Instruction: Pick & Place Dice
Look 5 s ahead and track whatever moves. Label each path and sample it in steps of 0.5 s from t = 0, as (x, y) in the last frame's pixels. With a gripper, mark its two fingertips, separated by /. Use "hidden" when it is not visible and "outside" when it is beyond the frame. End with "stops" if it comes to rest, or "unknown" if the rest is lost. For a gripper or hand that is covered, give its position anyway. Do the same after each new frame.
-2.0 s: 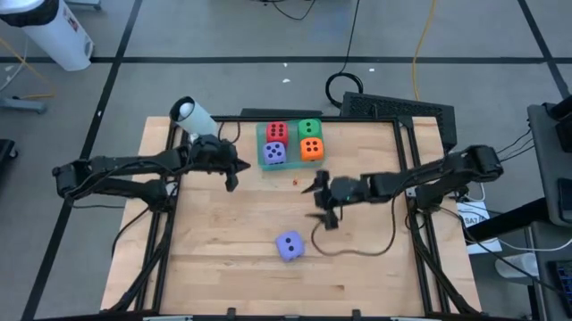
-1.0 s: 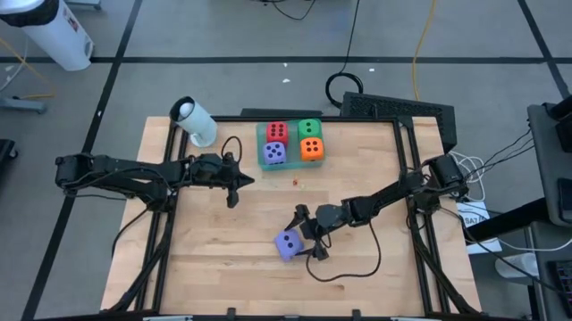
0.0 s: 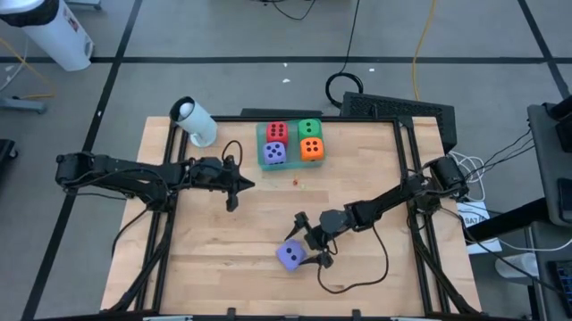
purple die showing two pips: (290, 255) (290, 254) (288, 248) (286, 219) (291, 171) (291, 143) (288, 144) (287, 140) (285, 140) (285, 143) (284, 147)
purple die showing five pips: (274, 153) (274, 153) (274, 153) (274, 153) (274, 153) (272, 153) (269, 152) (269, 152) (267, 152) (264, 151) (262, 151)
robot's left gripper: (255, 184)/(255, 185) (255, 189)/(256, 190) (255, 188)/(256, 189) (256, 180)/(256, 181) (260, 167)/(261, 168) (259, 159)/(259, 160) stops
robot's right gripper: (298, 264)/(286, 241) (300, 260)/(288, 237) (297, 260)/(286, 238) (290, 212)/(287, 190) (300, 152)/(304, 132) (296, 150)/(299, 132) (293, 151)/(297, 134) (290, 144)/(294, 126) (288, 148)/(292, 132) (291, 151)/(296, 136) (293, 155)/(297, 138)

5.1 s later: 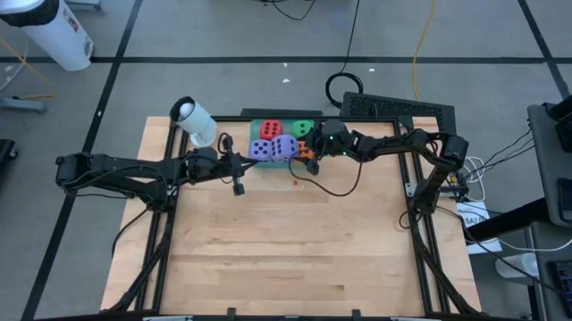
robot's left gripper: (259, 160)/(260, 161) (259, 160)/(260, 161) (259, 155)/(259, 155) (274, 142)/(274, 142) (275, 147)/(275, 148) (276, 144)/(276, 144) (281, 152)/(281, 152) (282, 151)/(282, 151) (281, 154)/(281, 155) (280, 148)/(281, 148) (270, 135)/(270, 136)
robot's right gripper: (293, 156)/(297, 139) (292, 155)/(296, 138) (292, 149)/(297, 131) (295, 140)/(296, 138) (295, 141)/(295, 141) (293, 149)/(293, 149) (291, 146)/(291, 146) (294, 152)/(294, 152) (294, 156)/(294, 156) (291, 153)/(291, 153) (307, 136)/(307, 136)

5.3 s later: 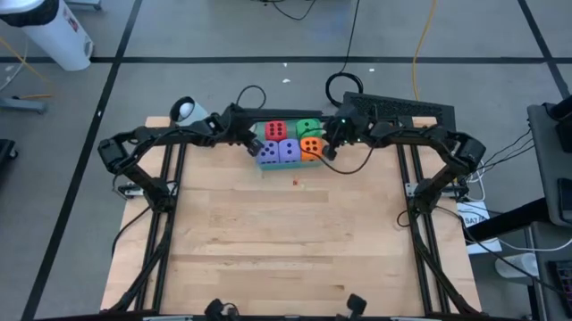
green die: (307, 130) (307, 130) (310, 134) (314, 140) stops
orange die: (311, 149) (311, 149) (313, 153) (316, 159) stops
robot's left gripper: (256, 135)/(256, 135) (247, 142)/(247, 142) (259, 153)/(259, 153) (262, 159)/(262, 159) (260, 159)/(260, 159) (250, 152)/(251, 153) (240, 151)/(240, 151) stops
robot's right gripper: (320, 135)/(320, 135) (328, 142)/(328, 142) (322, 152)/(322, 152) (324, 164)/(324, 164) (325, 166)/(325, 166) (332, 164)/(332, 164) (327, 170)/(327, 170) (315, 193)/(316, 190) (301, 195)/(306, 183) stops

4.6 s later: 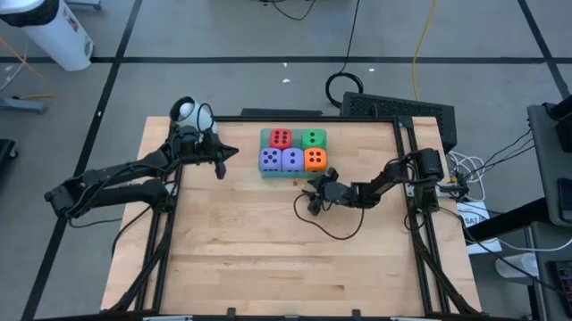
robot's left gripper: (239, 150)/(239, 151) (239, 150)/(239, 151) (239, 149)/(240, 150) (239, 149)/(240, 150) (239, 149)/(240, 150) (240, 147)/(240, 148) (240, 147)/(240, 149) (240, 149)/(240, 150) (239, 150)/(240, 151) (239, 150)/(239, 151) (225, 147)/(225, 149)
robot's right gripper: (302, 190)/(307, 182) (301, 190)/(305, 183) (301, 190)/(303, 187) (298, 192)/(299, 190) (297, 180)/(298, 178) (301, 139)/(302, 137) (291, 132)/(293, 129) (290, 134)/(295, 125) (301, 144)/(305, 135) (329, 163)/(330, 161) (348, 159)/(348, 159)

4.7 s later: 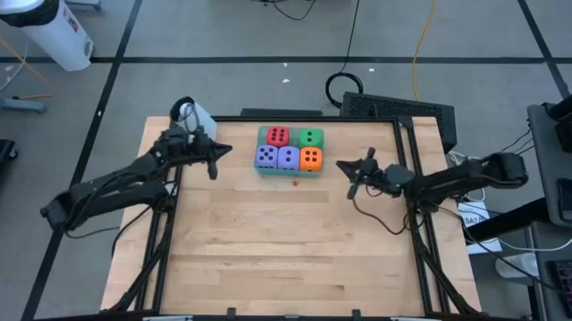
robot's right gripper: (336, 162)/(336, 162) (348, 159)/(348, 159) (329, 169)/(329, 169) (294, 191)/(294, 191) (287, 179)/(287, 179) (290, 178)/(290, 178) (291, 177)/(291, 177) (293, 183)/(293, 183) (296, 204)/(296, 204) (294, 180)/(294, 180) (294, 170)/(294, 170)

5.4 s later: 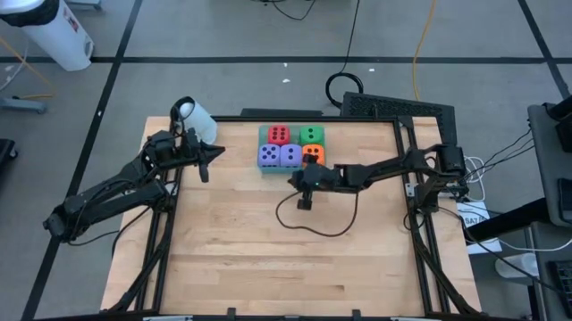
tiny red die: hidden (307, 185) (307, 185) (307, 185) (307, 185) (307, 185) (307, 185) (324, 176) (341, 167) (334, 158) (320, 150)
robot's right gripper: (288, 179)/(288, 179) (302, 186)/(305, 178) (307, 187)/(314, 177) (306, 190)/(312, 181) (302, 189)/(306, 181) (305, 187)/(308, 182) (304, 187)/(305, 185) (300, 184)/(301, 182) (337, 163)/(338, 160) (350, 166)/(351, 164) (327, 151)/(328, 149)

